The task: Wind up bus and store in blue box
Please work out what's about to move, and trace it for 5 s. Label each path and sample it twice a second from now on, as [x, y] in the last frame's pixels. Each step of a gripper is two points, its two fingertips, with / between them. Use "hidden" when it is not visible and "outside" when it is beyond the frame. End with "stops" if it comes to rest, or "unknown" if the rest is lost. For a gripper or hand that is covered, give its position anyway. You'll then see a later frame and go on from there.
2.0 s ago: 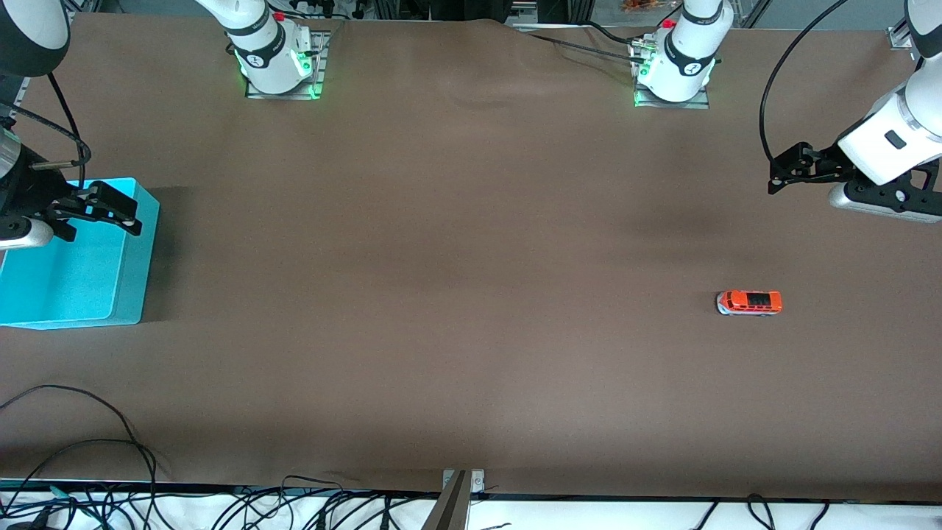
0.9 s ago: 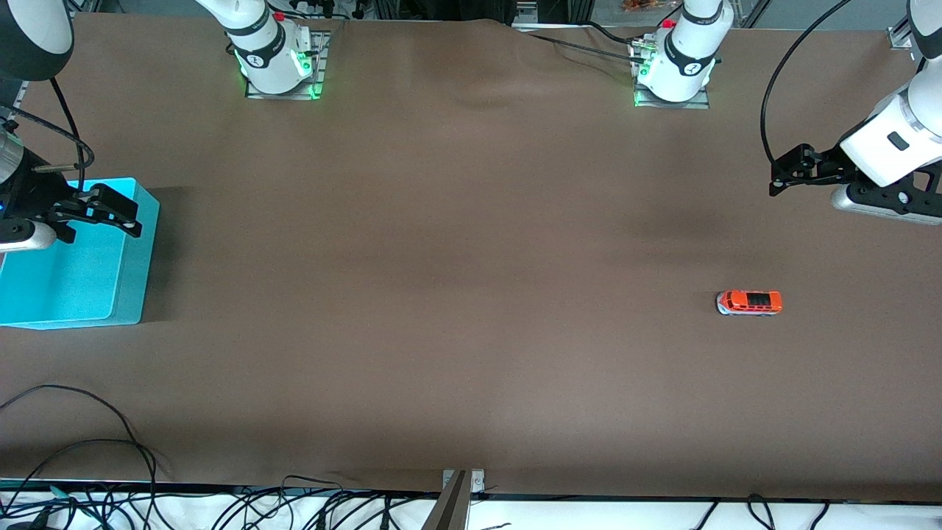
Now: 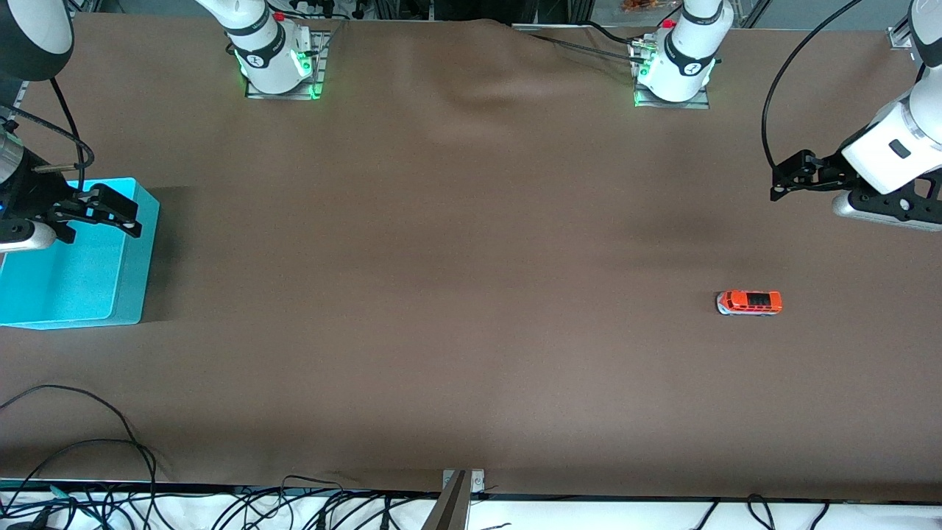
orange toy bus: [749, 302] [749, 302] [749, 302] [749, 302] [749, 302] [749, 302] [749, 302] [749, 302] [748, 301] [733, 300] [704, 301]
robot's left gripper: [774, 194]/[832, 204] [777, 191]/[834, 200] [767, 183]/[823, 197] [796, 196]/[846, 225] [825, 235]/[864, 273] [815, 258]/[837, 299] [786, 265]/[795, 306] [754, 272]/[759, 310] [747, 278]/[751, 314] [741, 288]/[742, 309] [688, 291]/[689, 311]

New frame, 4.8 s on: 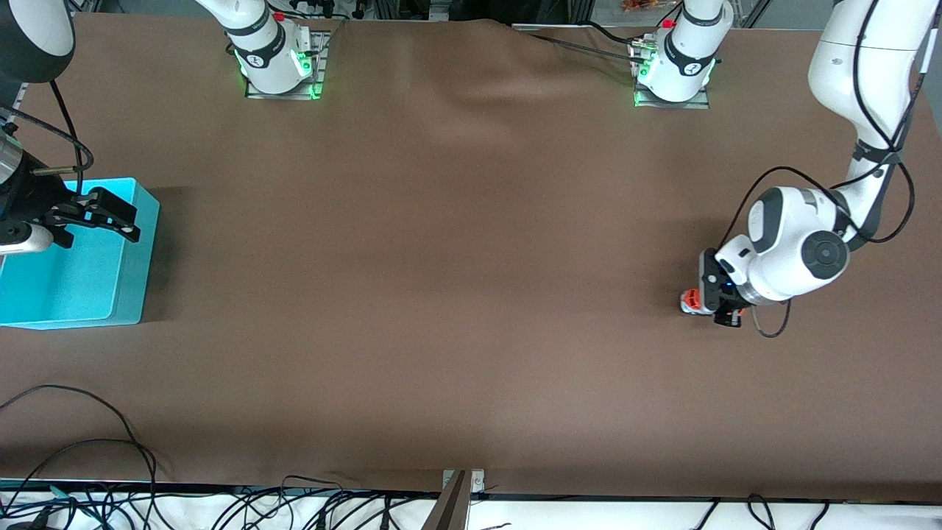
orange toy bus: [712, 302] [692, 300] [718, 300] [743, 300] [773, 297] [805, 294] [785, 291] [764, 288] [717, 284] [537, 277] [297, 272]
robot's left gripper: [711, 292]/[712, 313] [688, 289]/[690, 309] [715, 289]/[717, 310] [739, 288]/[742, 309] [770, 287]/[773, 307] [802, 284]/[806, 304] [817, 282]/[822, 302] [806, 271]/[810, 306] [831, 257]/[838, 299] [865, 243]/[884, 290] [880, 237]/[916, 285]

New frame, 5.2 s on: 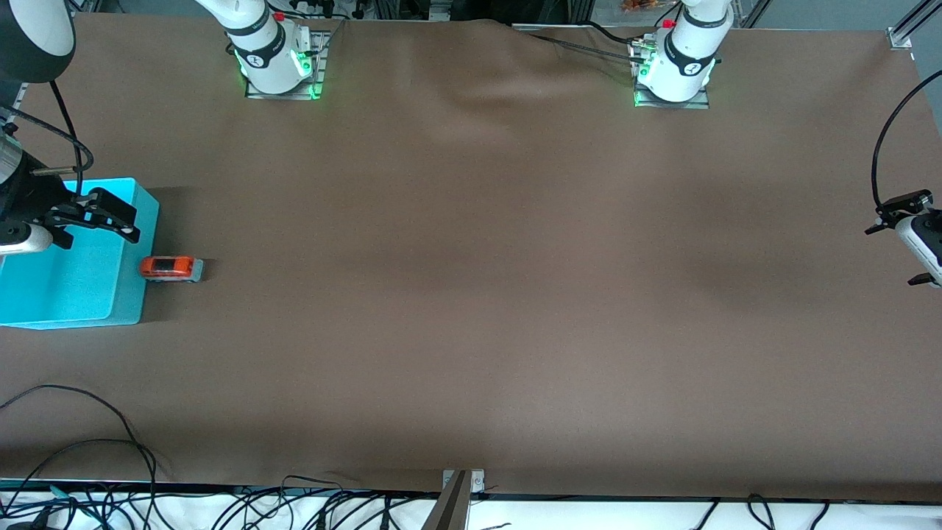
orange toy bus: [172, 269] [188, 266] [193, 265] [193, 265] [193, 265] [193, 265] [193, 265] [193, 265] [193, 265] [190, 265] [185, 266]
robot's left gripper: [873, 232]/[913, 278] [868, 225]/[911, 268] [870, 229]/[922, 263] [876, 236]/[936, 259] [863, 240]/[924, 258] [840, 234]/[903, 249] [822, 205]/[890, 216] [794, 166]/[857, 178] [772, 149]/[833, 163] stops
robot's right gripper: [72, 244]/[133, 239] [72, 244]/[133, 239] [72, 244]/[133, 238] [84, 235]/[142, 230] [103, 245]/[158, 240] [133, 250]/[182, 247] [158, 250]/[201, 251] [170, 241]/[206, 251] [180, 252]/[207, 272] [180, 256]/[202, 279] [170, 261]/[186, 288]

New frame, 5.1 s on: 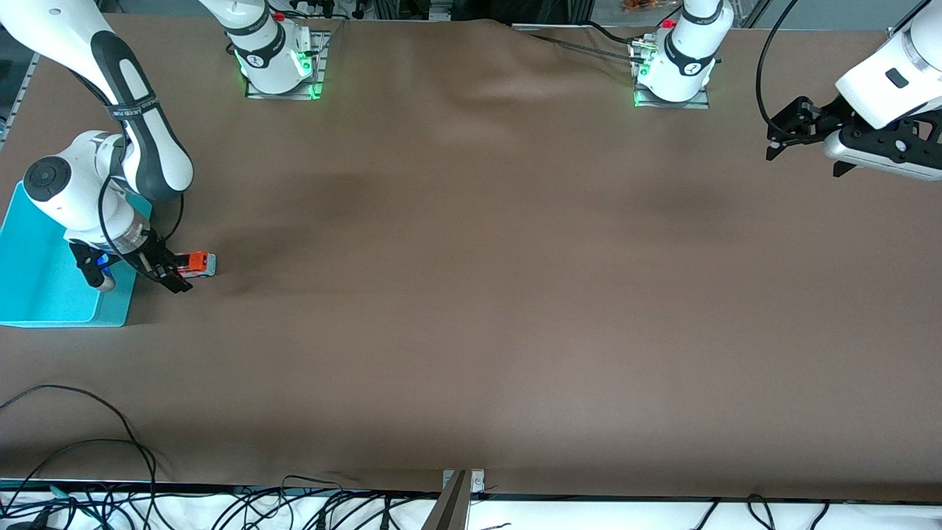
orange toy bus: [184, 266] [178, 268] [172, 270] [166, 272] [120, 245] [84, 219] [82, 203] [90, 207] [96, 212] stops
robot's left gripper: [771, 155]/[832, 170] [772, 160]/[833, 175] [779, 165]/[838, 179] [764, 162]/[822, 178] [752, 160]/[811, 178] stops
robot's right gripper: [170, 260]/[186, 288] [173, 253]/[187, 282] [183, 264]/[192, 281] [173, 267]/[182, 283] [125, 241]/[143, 253] [87, 214]/[109, 219] [85, 198]/[108, 202] [99, 209]/[120, 212] [94, 215]/[123, 218] [59, 217]/[104, 222] [47, 200]/[96, 206]

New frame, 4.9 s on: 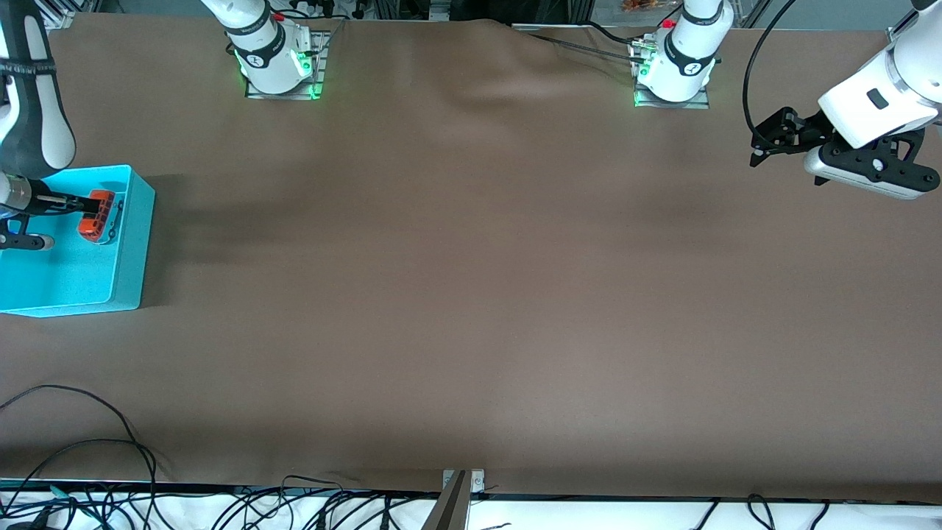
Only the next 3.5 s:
robot's right gripper: [46, 203]/[94, 209] [51, 190]/[104, 196] [97, 197]/[144, 203] [146, 204]/[191, 215] [127, 209]/[174, 217] [115, 196]/[166, 199] [96, 188]/[149, 190] [93, 184]/[147, 185]

